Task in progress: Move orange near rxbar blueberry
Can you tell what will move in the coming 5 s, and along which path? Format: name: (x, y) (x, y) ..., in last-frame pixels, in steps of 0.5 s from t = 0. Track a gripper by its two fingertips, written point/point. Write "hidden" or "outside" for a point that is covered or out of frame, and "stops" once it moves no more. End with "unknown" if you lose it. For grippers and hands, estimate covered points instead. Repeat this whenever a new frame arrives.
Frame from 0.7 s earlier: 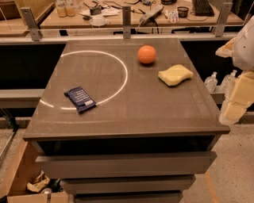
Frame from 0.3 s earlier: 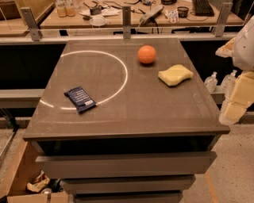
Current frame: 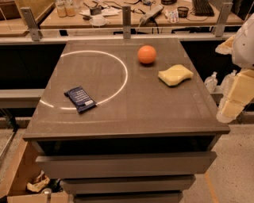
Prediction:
robot gripper: (222, 119)/(217, 50) (209, 105)/(216, 43) (192, 92)/(212, 38) (191, 89)/(213, 35) (184, 84)/(210, 35) (175, 80)/(202, 39) (169, 80)/(192, 46) (156, 73)/(183, 46) (148, 68)/(174, 43) (140, 63)/(158, 44) (136, 59)/(145, 46)

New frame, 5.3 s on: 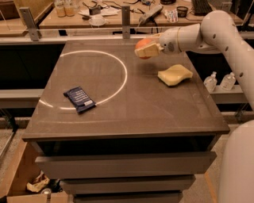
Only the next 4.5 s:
orange: (145, 49) (143, 47) (139, 46) (128, 50) (112, 68) (101, 81) (98, 85) (96, 87) (98, 89) (99, 90)
robot gripper: (136, 52)/(147, 38) (134, 51)/(144, 36) (130, 51)/(137, 35) (118, 56)/(126, 38) (103, 75)/(110, 56) (92, 88)/(98, 70) (88, 92)/(95, 74) (87, 95)/(94, 74) (87, 102)/(96, 71) (105, 100)/(121, 63)

